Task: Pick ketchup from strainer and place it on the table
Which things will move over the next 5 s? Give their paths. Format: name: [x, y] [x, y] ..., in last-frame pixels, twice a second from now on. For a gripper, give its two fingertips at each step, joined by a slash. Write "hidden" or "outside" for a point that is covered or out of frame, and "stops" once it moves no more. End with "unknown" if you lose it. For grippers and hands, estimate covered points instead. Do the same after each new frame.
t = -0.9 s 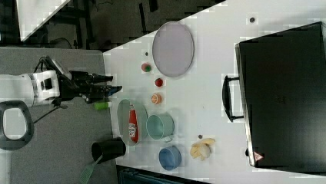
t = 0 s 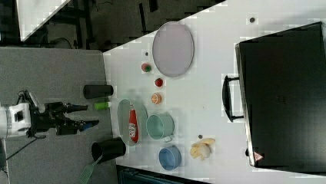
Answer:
red ketchup bottle: [133, 125] [133, 125] [133, 125] [133, 125] [133, 124] [134, 122] [133, 121] [116, 122] [99, 119] [102, 95] [137, 78]
black robot gripper: [88, 107]/[99, 122] [82, 124]/[92, 129] [96, 129]/[104, 132] [116, 131]/[124, 133] [130, 132]/[137, 133] [132, 128]/[138, 129] [133, 127]/[138, 128] [117, 129]/[122, 130] [99, 127]/[104, 128] [102, 105]/[108, 106] [134, 88]/[141, 93]

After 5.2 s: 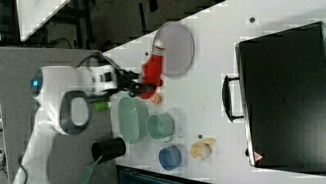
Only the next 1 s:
red ketchup bottle: [152, 72] [171, 85] [189, 98]
black robot gripper: [149, 81]/[155, 88] [165, 93]/[171, 100] [182, 105]/[187, 113]

